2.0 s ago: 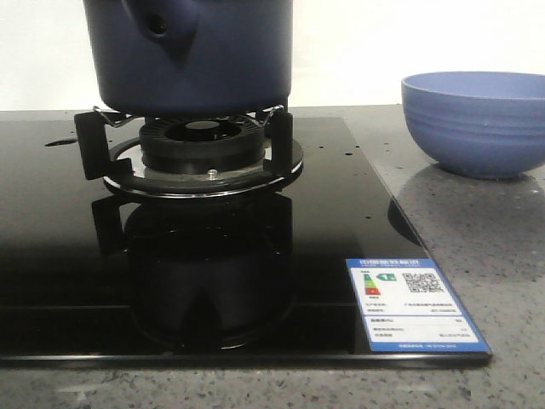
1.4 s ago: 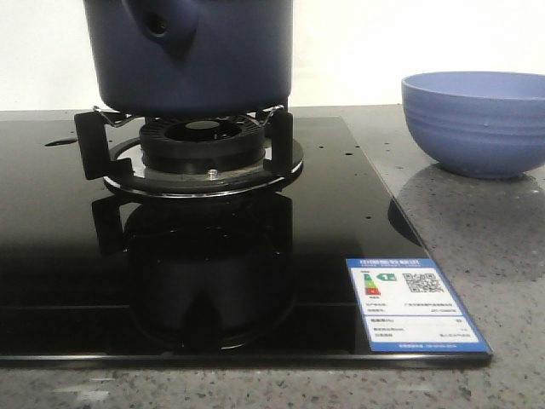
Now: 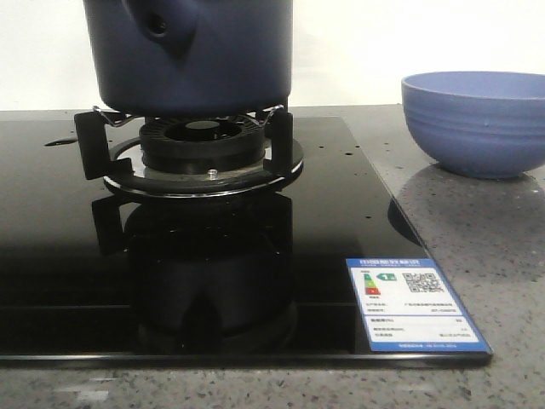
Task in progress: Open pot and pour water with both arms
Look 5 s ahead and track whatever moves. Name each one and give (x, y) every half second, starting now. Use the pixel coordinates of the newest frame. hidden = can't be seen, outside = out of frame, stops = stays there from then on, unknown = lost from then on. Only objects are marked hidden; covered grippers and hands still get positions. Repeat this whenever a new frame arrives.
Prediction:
light blue ribbed bowl: (479, 124) (479, 124) (479, 124) (479, 106) (479, 70) hidden hidden hidden hidden hidden hidden

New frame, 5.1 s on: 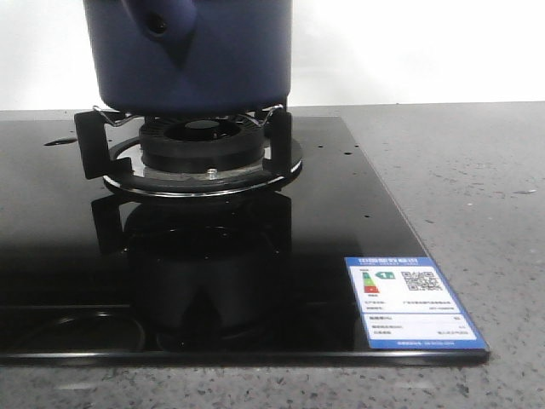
light blue ribbed bowl: hidden hidden hidden hidden hidden hidden hidden (497, 95) (496, 111) (497, 122) (497, 124)

